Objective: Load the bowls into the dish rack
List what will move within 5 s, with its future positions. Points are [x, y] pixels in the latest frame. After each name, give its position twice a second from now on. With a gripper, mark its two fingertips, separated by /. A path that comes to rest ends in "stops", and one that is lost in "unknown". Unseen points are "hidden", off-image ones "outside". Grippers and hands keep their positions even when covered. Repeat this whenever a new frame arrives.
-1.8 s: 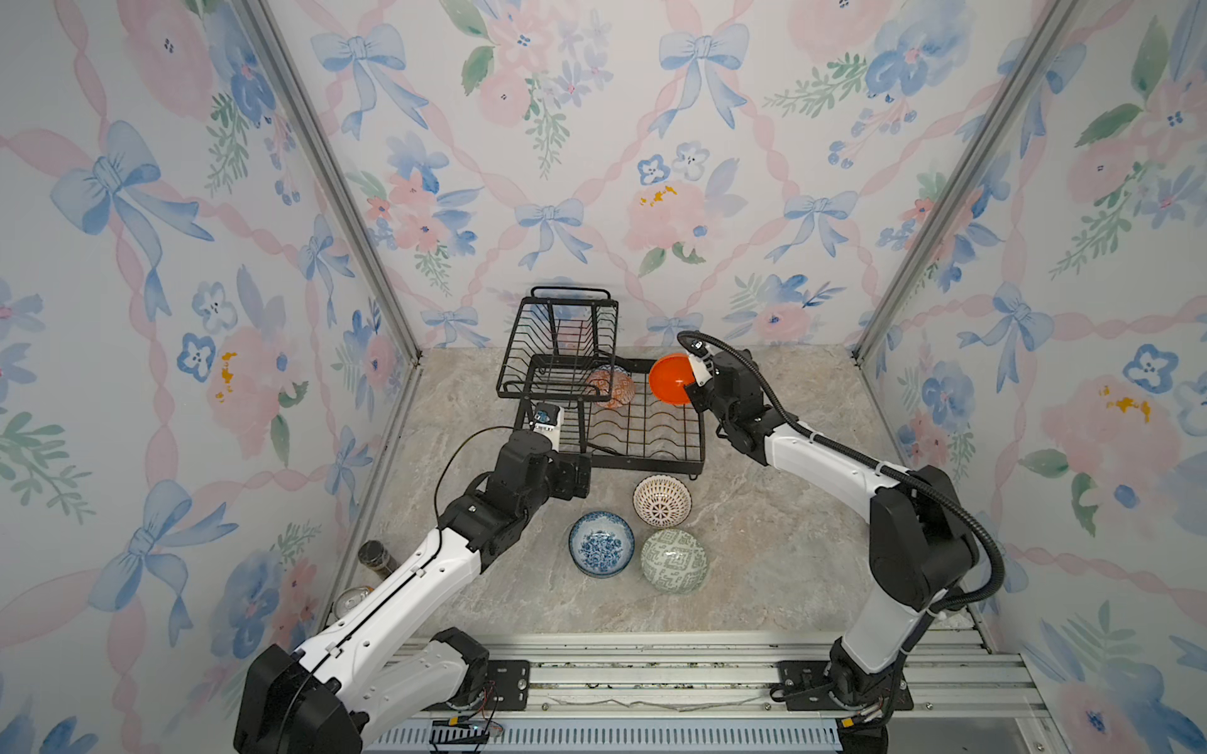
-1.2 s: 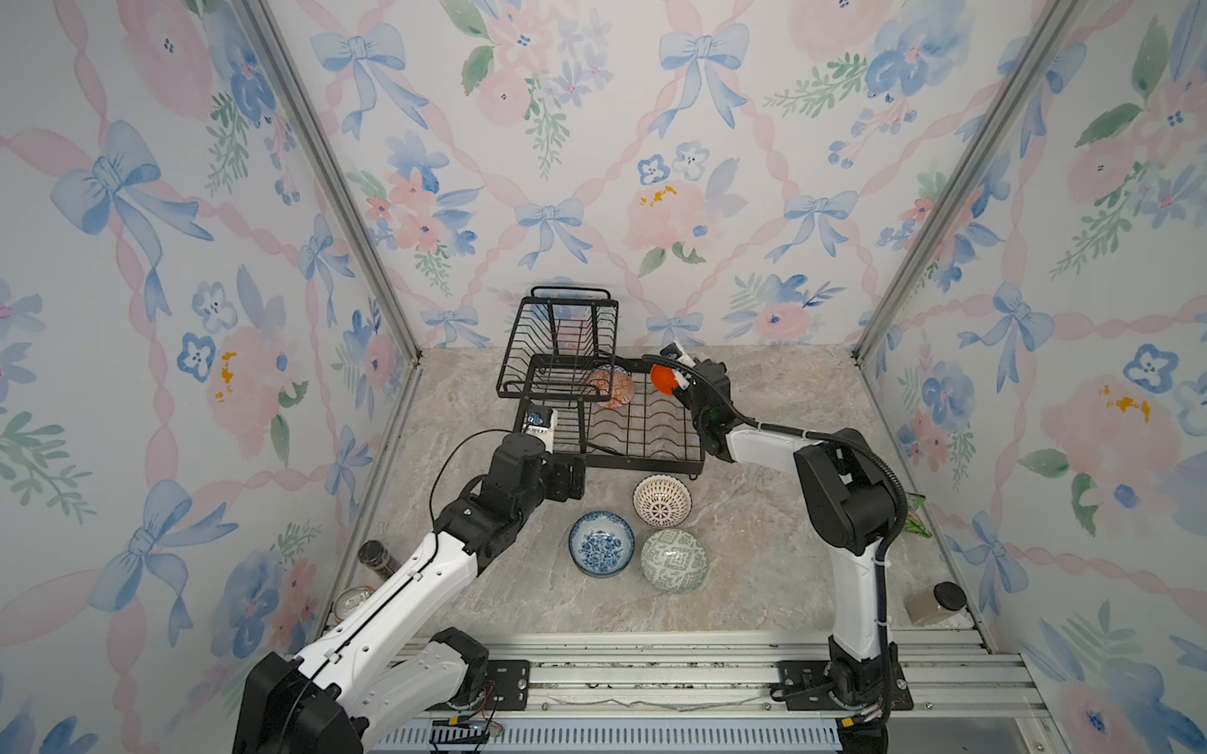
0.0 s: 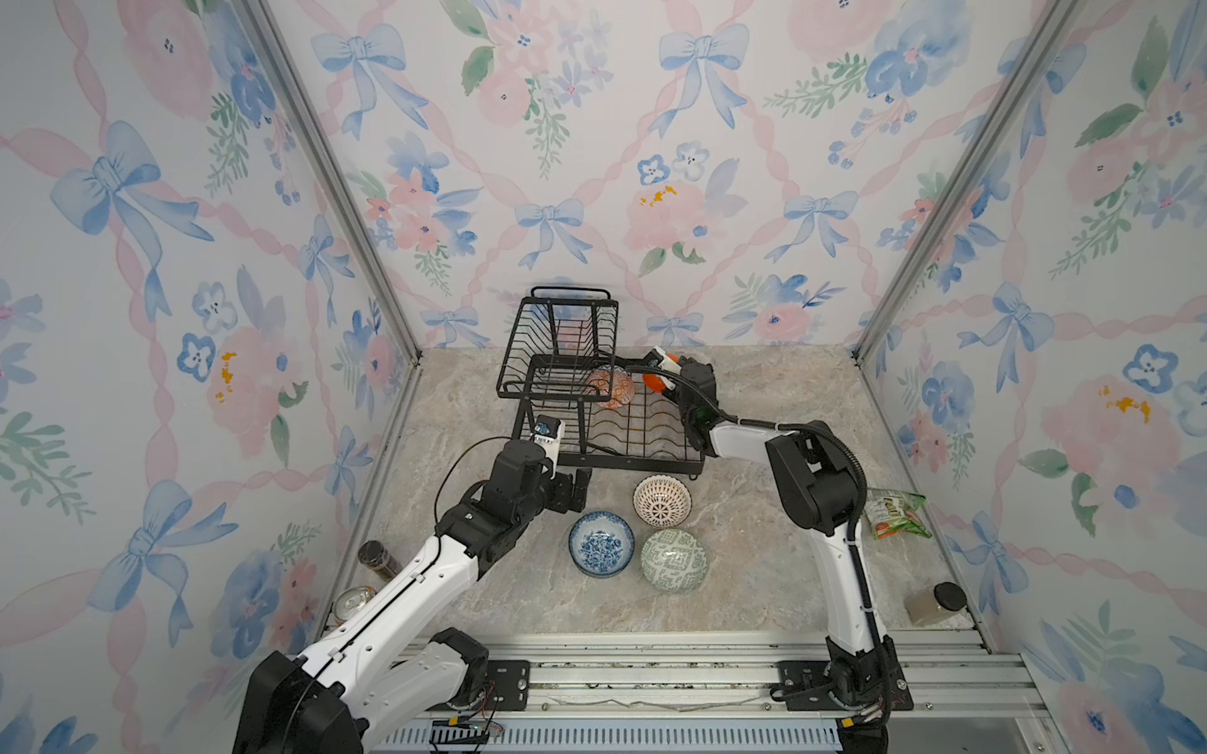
right gripper: [660, 385]/[671, 379] [658, 383]/[670, 377] [657, 382]/[668, 376] [655, 381]/[666, 375] [654, 381]/[666, 375] [654, 381]/[666, 375] [654, 382]/[668, 375] [656, 384]/[674, 375] [664, 392]/[687, 383] [684, 400]/[700, 414] [703, 425]/[721, 454]

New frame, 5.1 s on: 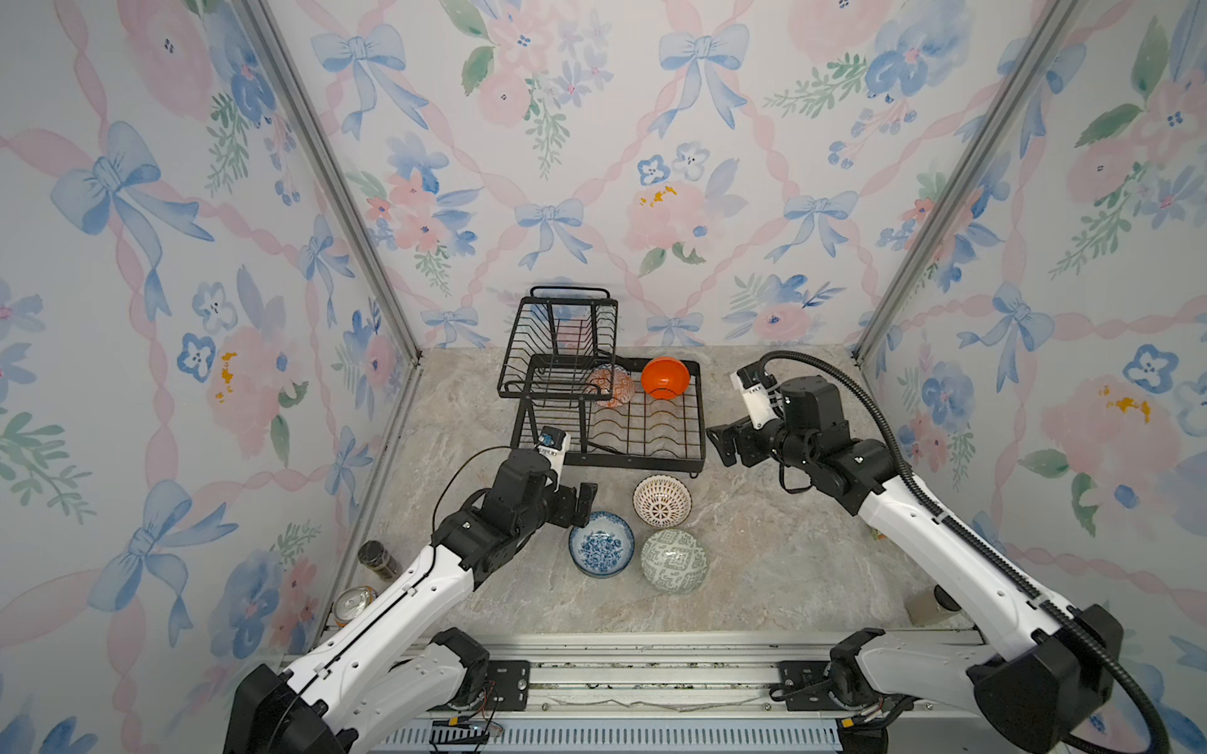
blue floral bowl: [602, 543] [602, 543] [602, 543] [602, 543] [602, 543] [602, 543] [600, 543] [600, 539] [602, 527] [602, 512] [606, 495]
left gripper: [596, 486]/[586, 524] [596, 494]/[586, 533] [593, 508]/[584, 543] [589, 523]/[580, 552] [587, 536]/[577, 559] [588, 538]/[576, 557] [586, 541]/[573, 554] [585, 539]/[571, 549] [586, 527]/[573, 536] [585, 512]/[572, 521] [589, 497]/[576, 506]

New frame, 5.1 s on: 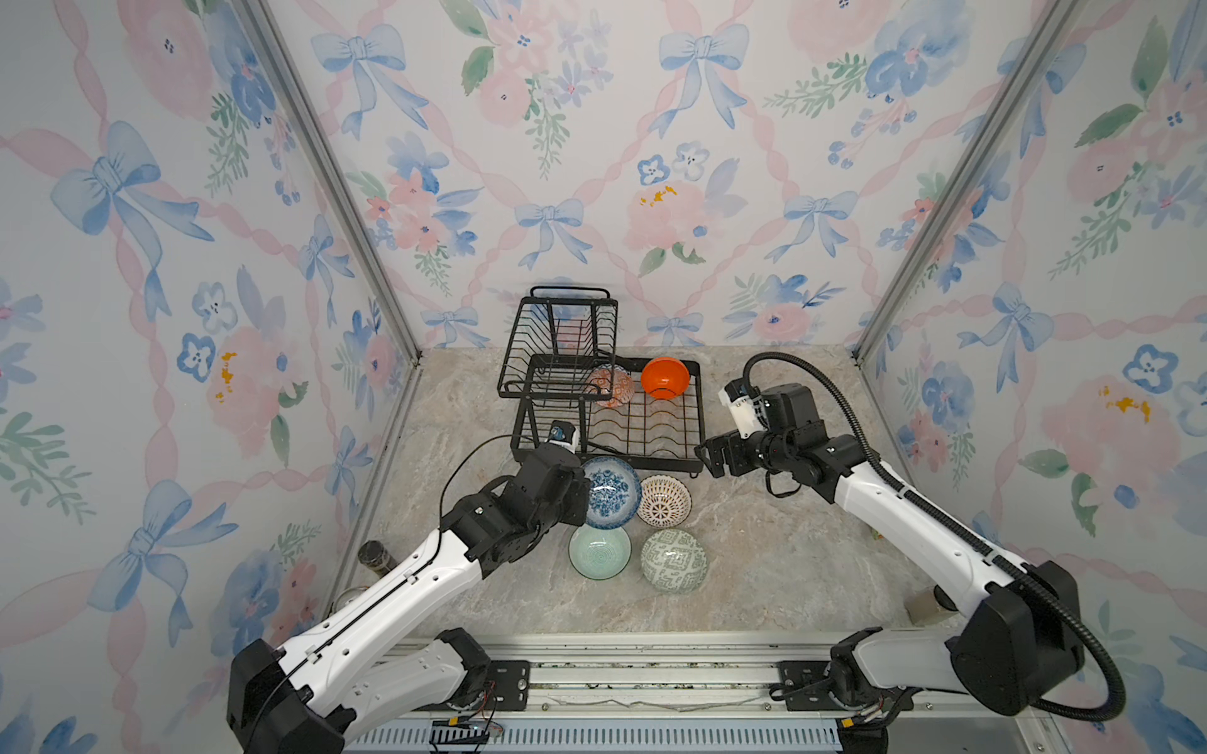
blue floral bowl: [607, 492] [622, 475] [645, 452] [657, 440] [664, 433] [668, 433] [673, 436] [677, 436] [679, 423] [676, 403] [671, 396]
left gripper: [590, 494]/[577, 503] [605, 479]/[592, 488] [628, 454]/[615, 464] [640, 442]/[627, 451] [647, 435]/[634, 446] [646, 442]/[634, 460] [642, 457]/[631, 486] [628, 469]/[619, 509] [602, 477]/[593, 522] [590, 480]/[580, 526] [592, 481]/[581, 528]
right gripper: [696, 447]/[715, 475] [692, 437]/[715, 467] [683, 441]/[705, 471] [679, 435]/[700, 463] [680, 431]/[699, 456] [685, 431]/[701, 452] [690, 433]/[704, 449] [694, 431]/[708, 444] [697, 421]/[709, 434] [691, 409]/[702, 418] [681, 405]/[692, 411]

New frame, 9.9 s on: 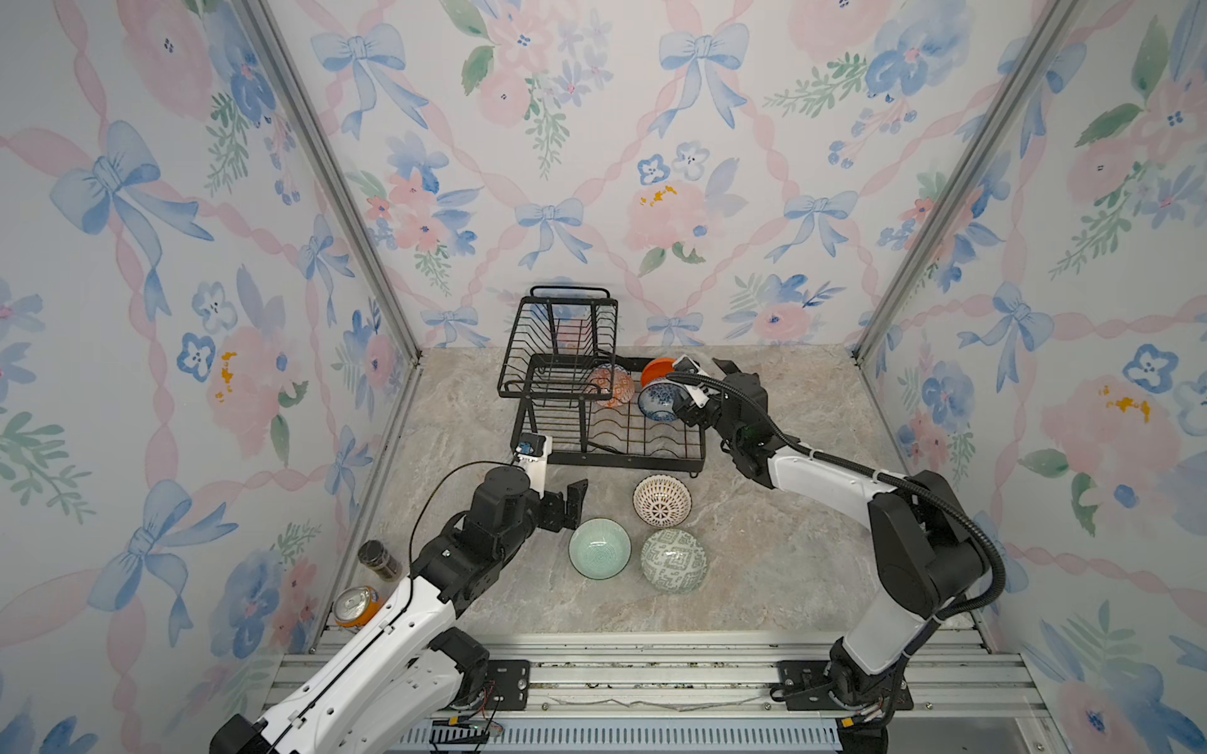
left gripper: [586, 481]/[577, 526] [592, 484]/[581, 529] [598, 488]/[586, 532] [611, 489]/[598, 530] [634, 486]/[623, 523] [650, 484]/[639, 520] [652, 486]/[641, 518] stops
right gripper: [675, 403]/[692, 422] [682, 416]/[703, 440] [690, 429]/[714, 458] [697, 443]/[722, 474] [703, 456]/[723, 484] stops

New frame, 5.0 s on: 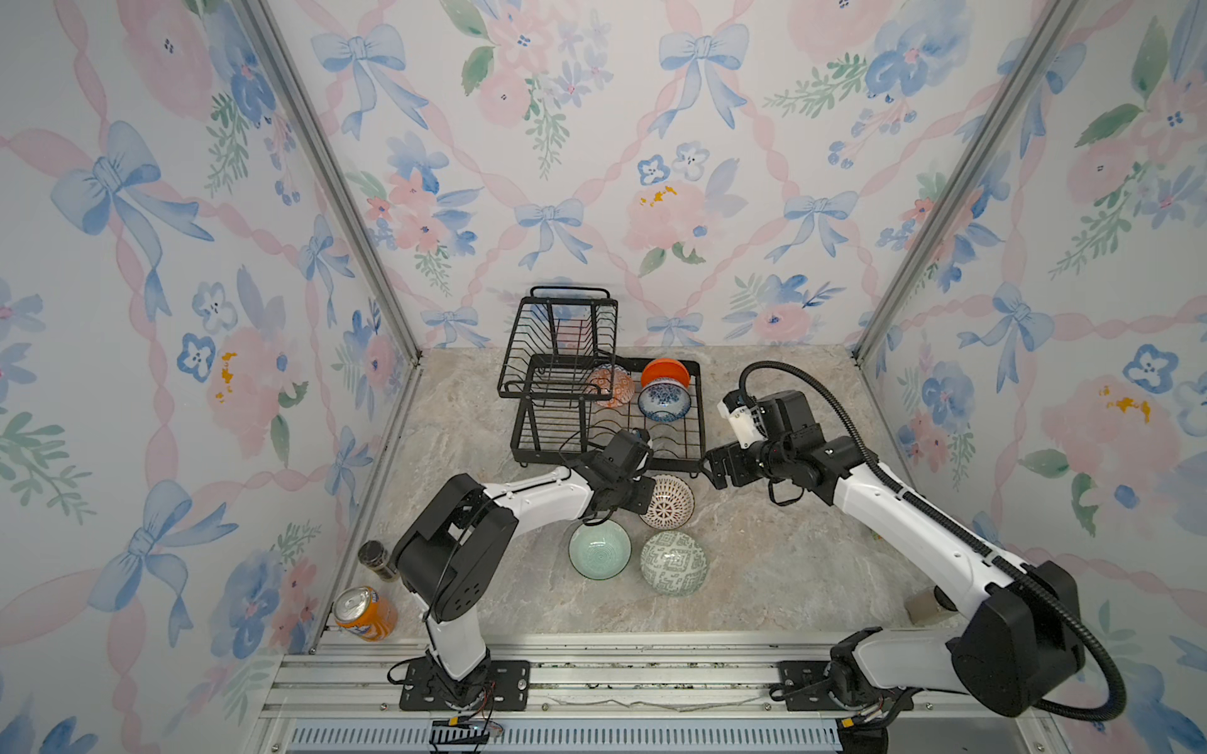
white bowl with brown lattice pattern: [666, 501] [666, 492] [667, 464] [669, 437] [671, 427] [670, 434] [668, 437] [662, 433] [650, 415] [637, 402] [628, 398]
left gripper: [654, 492]/[641, 509] [654, 484]/[639, 501] [655, 461]/[640, 475] [656, 437]/[641, 450] [658, 428]/[643, 441] [660, 429]/[645, 451] [644, 446]/[632, 481] [614, 462]/[606, 498] [588, 469]/[581, 506] [576, 471]/[570, 509] [577, 471]/[571, 509]
right gripper: [702, 460]/[719, 488] [703, 458]/[722, 486] [694, 447]/[714, 475] [685, 436]/[707, 464] [686, 428]/[705, 454] [686, 429]/[701, 448] [685, 430]/[698, 447] [678, 428]/[690, 442] [662, 419]/[674, 429] [646, 411]/[657, 420] [634, 409]/[645, 417]

